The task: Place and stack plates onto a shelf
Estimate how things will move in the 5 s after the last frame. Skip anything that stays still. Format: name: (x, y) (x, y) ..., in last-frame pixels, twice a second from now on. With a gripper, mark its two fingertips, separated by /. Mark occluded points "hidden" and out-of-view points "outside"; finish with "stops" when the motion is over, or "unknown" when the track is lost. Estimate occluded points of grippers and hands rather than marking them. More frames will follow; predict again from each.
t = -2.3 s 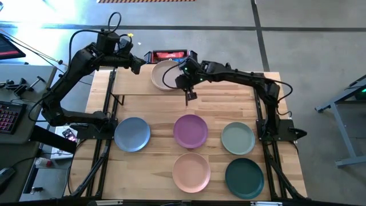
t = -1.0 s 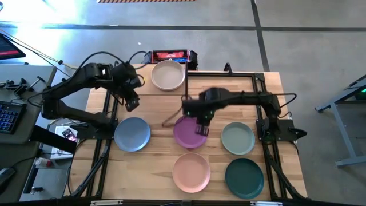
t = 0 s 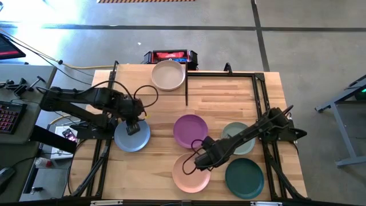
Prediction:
light green plate: (238, 138) (238, 138) (238, 138) (238, 138) (237, 134) (230, 117) (219, 90) (204, 56) (186, 53) (168, 50) (167, 61)
robot's left gripper: (138, 118)/(139, 121) (140, 119)/(141, 121) (140, 119)/(141, 121) (140, 119)/(141, 121) (140, 117)/(141, 119) (141, 111)/(141, 113) (140, 104)/(141, 106) (142, 92)/(143, 94) (137, 85)/(139, 86) (134, 81)/(136, 82) (135, 79)/(137, 80)
robot's right gripper: (217, 153)/(219, 151) (222, 150)/(224, 149) (225, 149)/(227, 148) (225, 147)/(227, 146) (224, 145)/(224, 145) (216, 129)/(216, 129) (210, 103)/(210, 103) (196, 73)/(196, 73) (182, 57)/(182, 57) (176, 65)/(176, 65) (178, 79)/(178, 79)

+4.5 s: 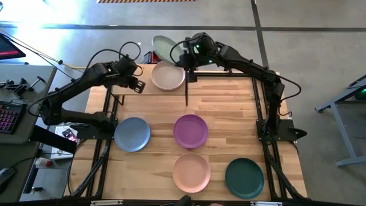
light green plate: (168, 50) (167, 61) (166, 72) stops
robot's left gripper: (134, 81)/(136, 82) (135, 79)/(137, 80) (135, 80)/(137, 80) (135, 79)/(137, 80) (135, 80)/(137, 80) (135, 80)/(137, 81) (135, 80)/(137, 81) (137, 96)/(139, 97) (136, 115)/(138, 116) (136, 126)/(138, 128) (137, 135)/(139, 137)
robot's right gripper: (176, 65)/(176, 65) (178, 79)/(178, 79) (179, 83)/(179, 83) (179, 82)/(179, 82) (180, 81)/(180, 81) (179, 84)/(178, 82) (180, 84)/(179, 82) (187, 81)/(187, 79) (195, 87)/(194, 85) (192, 93)/(192, 91) (190, 104)/(190, 102)

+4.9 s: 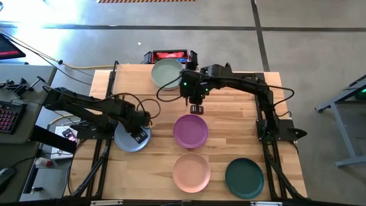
blue plate: (132, 134) (132, 134) (132, 134) (132, 134) (132, 134) (132, 135) (134, 124) (136, 110) (138, 96) (136, 81) (134, 77)
robot's left gripper: (137, 134)/(139, 136) (136, 136)/(137, 138) (140, 140)/(143, 144) (141, 146)/(145, 149) (141, 147)/(145, 150) (142, 149)/(142, 149) (140, 143)/(140, 143) (142, 131)/(142, 131) (141, 113)/(141, 113) (137, 96)/(137, 96) (131, 92)/(131, 92)
robot's right gripper: (190, 101)/(190, 99) (189, 113)/(189, 111) (189, 117)/(189, 115) (189, 121)/(189, 119) (189, 120)/(189, 118) (192, 122)/(192, 120) (193, 122)/(193, 120) (194, 122)/(194, 120) (194, 119)/(194, 116) (194, 113)/(194, 111) (195, 104)/(195, 102)

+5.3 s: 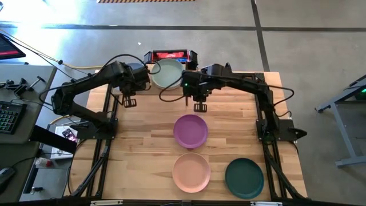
robot's left gripper: (131, 92)/(131, 92) (131, 87)/(131, 87) (132, 87)/(132, 87) (133, 88)/(133, 91) (134, 88)/(135, 91) (134, 103)/(135, 106) (129, 114)/(130, 117) (127, 120)/(128, 123) (126, 122)/(127, 125) (128, 123)/(129, 127) (130, 125)/(132, 128)
robot's right gripper: (196, 98)/(196, 96) (197, 93)/(197, 91) (197, 93)/(197, 91) (197, 92)/(197, 90) (196, 98)/(196, 96) (194, 117)/(195, 115) (194, 138)/(193, 134) (197, 150)/(196, 146) stops

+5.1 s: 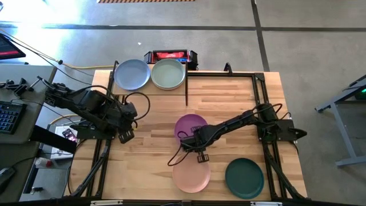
purple plate: (191, 130) (184, 130) (177, 127) (172, 122) (170, 120) (168, 118) (167, 116) (166, 114) (162, 104) (152, 85) (142, 71)
robot's left gripper: (130, 125)/(132, 128) (131, 122)/(132, 126) (133, 119)/(133, 123) (138, 114)/(136, 121) (146, 115)/(144, 120) (151, 115)/(149, 119) (150, 118)/(149, 120) (149, 119)/(149, 120) (147, 114)/(147, 114) (142, 102)/(142, 102) (134, 90)/(134, 90)
robot's right gripper: (197, 147)/(197, 147) (191, 148)/(191, 148) (185, 143)/(185, 143) (181, 134)/(181, 134) (178, 130)/(178, 130) (178, 130)/(178, 130) (178, 130)/(178, 130) (179, 126)/(179, 126) (179, 122)/(178, 118) (184, 105)/(183, 100) (192, 82)/(192, 78)

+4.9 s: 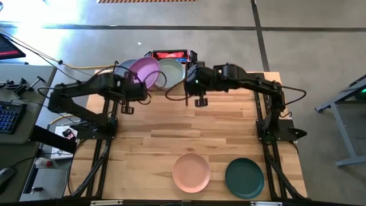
purple plate: (144, 73) (137, 66) (135, 68) (136, 69) (134, 69) (132, 72) stops
robot's left gripper: (136, 92)/(136, 92) (129, 84)/(129, 84) (130, 83)/(130, 83) (131, 83)/(131, 83) (128, 83)/(128, 83) (126, 87)/(126, 87) (126, 86)/(126, 86) (125, 84)/(125, 87) (129, 90)/(129, 94) (136, 99)/(137, 102) (136, 115)/(136, 118)
robot's right gripper: (190, 87)/(189, 82) (195, 74)/(195, 70) (198, 69)/(198, 65) (199, 70)/(199, 65) (199, 70)/(199, 65) (198, 72)/(198, 68) (198, 72)/(198, 68) (198, 72)/(198, 68) (198, 72)/(198, 68) (203, 94)/(203, 90) (209, 128)/(210, 124)

